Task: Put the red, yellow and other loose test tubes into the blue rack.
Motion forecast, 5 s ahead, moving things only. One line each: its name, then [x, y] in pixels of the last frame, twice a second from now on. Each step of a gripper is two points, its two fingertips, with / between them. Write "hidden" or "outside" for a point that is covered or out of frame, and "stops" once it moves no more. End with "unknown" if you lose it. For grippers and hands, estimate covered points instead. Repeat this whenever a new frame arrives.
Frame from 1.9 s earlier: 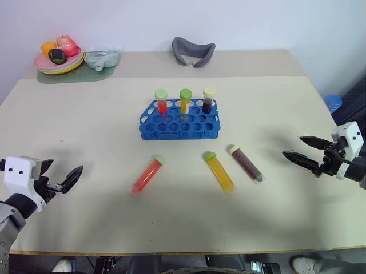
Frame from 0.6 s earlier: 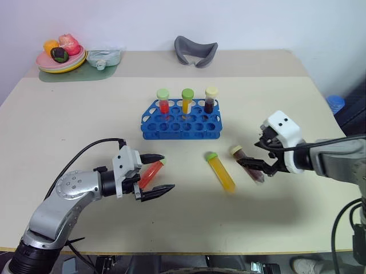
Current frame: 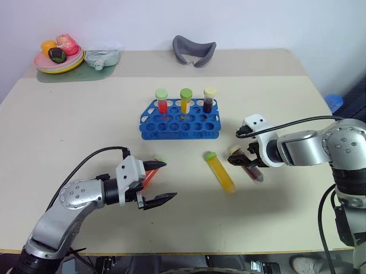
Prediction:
dark purple test tube with cream cap: [246, 164] [246, 164] [246, 163] [245, 159] [215, 118] [207, 106] [207, 108] [207, 118] stops
left gripper: [167, 164]/[177, 193] [166, 163]/[176, 192] [165, 163]/[175, 192] [160, 163]/[172, 192] [143, 141]/[160, 164] [146, 133]/[164, 152] [146, 135]/[164, 154] [146, 138]/[163, 157] [148, 141]/[165, 161] [152, 152]/[166, 175] [157, 164]/[168, 193]
right gripper: [228, 160]/[248, 148] [229, 164]/[246, 150] [233, 161]/[244, 151] [233, 155]/[243, 147] [204, 113]/[215, 105] [198, 96]/[213, 93] [199, 99]/[215, 98] [196, 109]/[215, 101] [203, 145]/[219, 127] [206, 168]/[222, 150] [205, 172]/[221, 157]

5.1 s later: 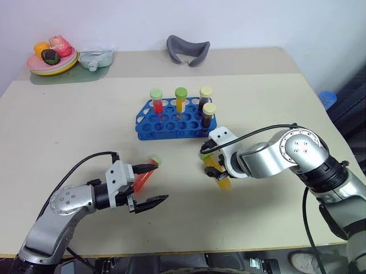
yellow test tube with green cap: [216, 170] [216, 170] [218, 168] [203, 142] [187, 115] [181, 105] [181, 111] [183, 119] stops
left gripper: [158, 166]/[169, 195] [156, 168]/[166, 196] [158, 162]/[169, 190] [145, 151]/[160, 174] [132, 140]/[152, 158] [127, 132]/[148, 148] [129, 135]/[150, 151] [129, 138]/[149, 153] [118, 131]/[140, 145] [133, 148]/[148, 166] [137, 163]/[150, 177]
right gripper: [205, 171]/[220, 157] [204, 168]/[217, 156] [206, 164]/[216, 156] [190, 136]/[202, 129] [174, 108]/[188, 102] [169, 98]/[184, 93] [170, 103]/[186, 99] [164, 105]/[190, 92] [161, 95]/[185, 64] [194, 162]/[201, 130] [194, 171]/[200, 139]

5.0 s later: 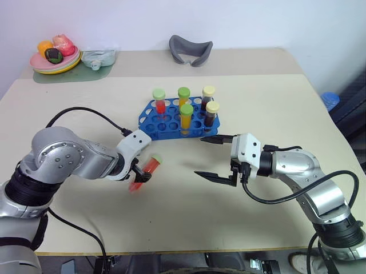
red test tube with light green cap: [145, 174] [145, 170] [139, 160] [127, 121] [147, 91] [157, 107] [161, 109] [163, 109] [165, 110] [165, 114] [165, 116]
left gripper: [137, 163]/[150, 177] [142, 161]/[156, 172] [138, 153]/[147, 158] [125, 112]/[134, 118] [140, 81]/[157, 83] [150, 99]/[165, 101] [155, 102]/[169, 104] [157, 102]/[172, 104] [160, 103]/[174, 105] [121, 121]/[142, 131] [90, 138]/[116, 151]
right gripper: [194, 171]/[200, 139] [191, 172]/[198, 140] [191, 170]/[199, 139] [191, 170]/[199, 138] [197, 169]/[208, 142] [201, 167]/[214, 142] [200, 166]/[214, 142] [199, 166]/[213, 141] [198, 166]/[213, 141] [220, 161]/[235, 137] [239, 156]/[256, 134]

